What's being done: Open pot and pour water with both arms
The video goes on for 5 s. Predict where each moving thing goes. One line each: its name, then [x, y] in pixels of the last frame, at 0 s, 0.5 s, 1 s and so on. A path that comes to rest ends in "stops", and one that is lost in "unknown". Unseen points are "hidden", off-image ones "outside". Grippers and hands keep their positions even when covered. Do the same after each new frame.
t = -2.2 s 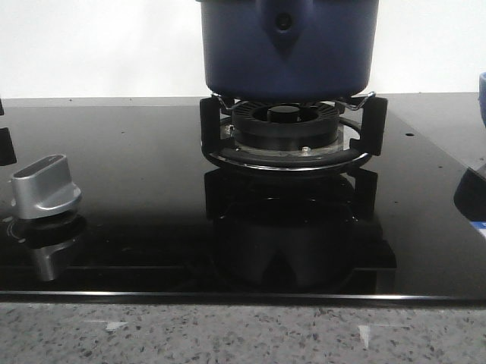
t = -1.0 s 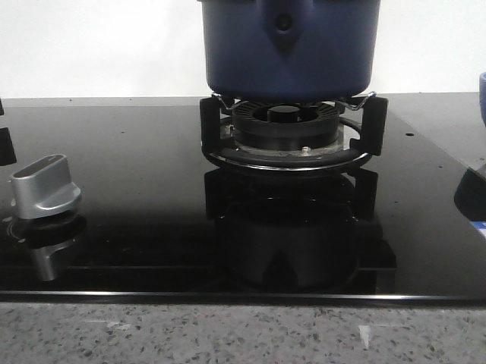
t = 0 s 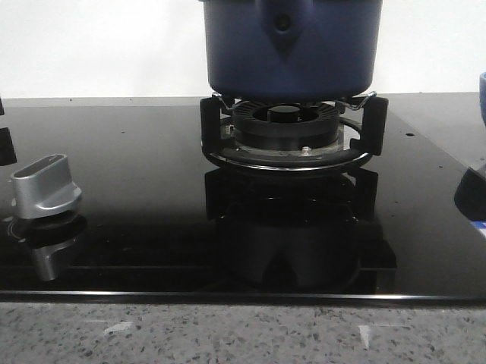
blue ribbed bowl: [482, 99] [482, 99] [482, 99] [482, 99] [482, 99] [482, 99] [481, 99] [478, 101] [475, 102] [471, 105] [472, 6]

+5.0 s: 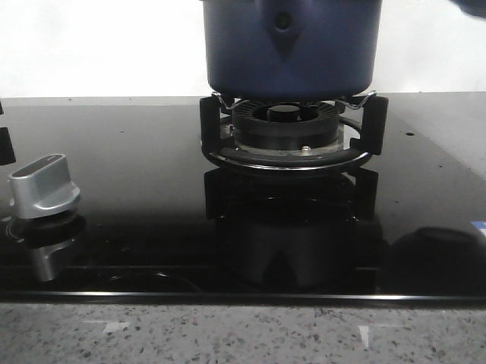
blue ribbed bowl: [472, 6] hidden hidden hidden hidden hidden hidden hidden hidden [475, 32] [474, 100]

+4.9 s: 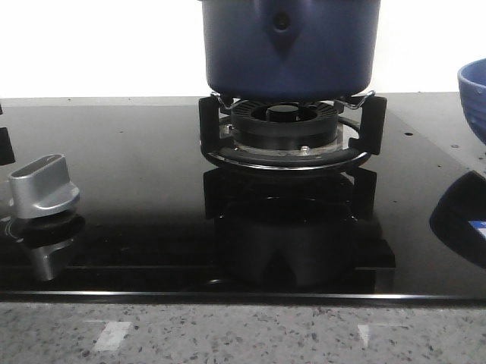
blue ribbed bowl: [473, 97] [476, 110] stops

